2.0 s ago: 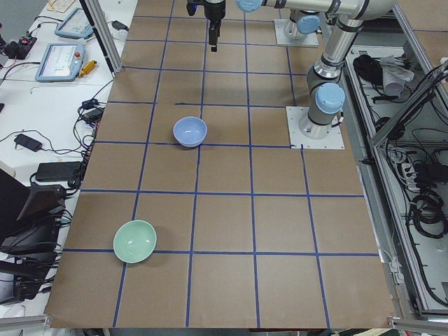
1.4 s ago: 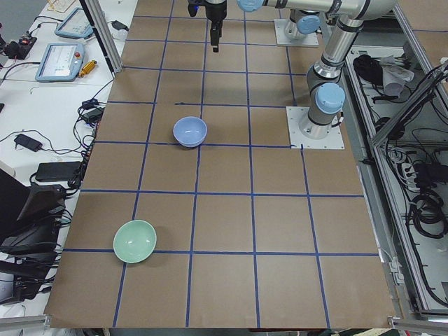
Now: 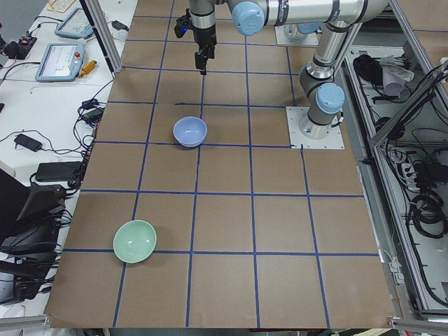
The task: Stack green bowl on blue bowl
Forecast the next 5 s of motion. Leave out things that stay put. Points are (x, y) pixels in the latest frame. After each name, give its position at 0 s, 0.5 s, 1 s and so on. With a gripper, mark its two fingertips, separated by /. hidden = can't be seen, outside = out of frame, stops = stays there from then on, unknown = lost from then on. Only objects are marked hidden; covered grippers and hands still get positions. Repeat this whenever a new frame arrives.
black robot gripper: (203, 74)/(211, 59) (189, 107)/(204, 92) (176, 141)/(197, 127) (165, 177)/(191, 161) (155, 200)/(183, 185) (146, 215)/(175, 202) (136, 230)/(167, 218) (135, 236)/(166, 225) (136, 241)/(166, 230) (138, 244)/(164, 235) (145, 243)/(159, 238)

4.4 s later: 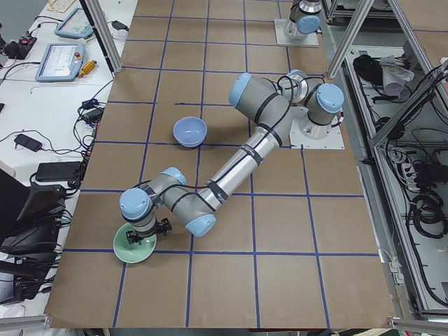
green bowl: (134, 242) (134, 243) (134, 245) (133, 246) (132, 238) (131, 227) (131, 213) (138, 179) (147, 154) (159, 142) (171, 129)
black robot gripper: (137, 244)/(166, 234) (143, 244)/(161, 237) (149, 243)/(155, 240) (150, 242)/(154, 240) (149, 234)/(154, 232) (149, 221)/(153, 219) (149, 206)/(153, 204) (154, 171)/(158, 169) (162, 146)/(165, 144) (172, 134)/(175, 132) (182, 123)/(184, 120)

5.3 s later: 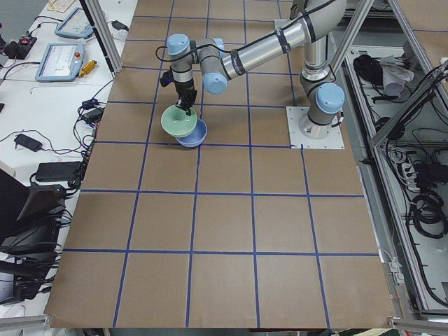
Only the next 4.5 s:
green bowl: (179, 121) (183, 123) (186, 126) (189, 129) stops
black robot gripper: (188, 115)/(190, 112) (192, 117)/(193, 114) (193, 118)/(197, 114) (191, 118)/(201, 108) (189, 104)/(197, 91) (194, 79)/(199, 65) (201, 53)/(203, 40) (216, 47)/(217, 34) (221, 51)/(222, 38) (224, 54)/(225, 41)

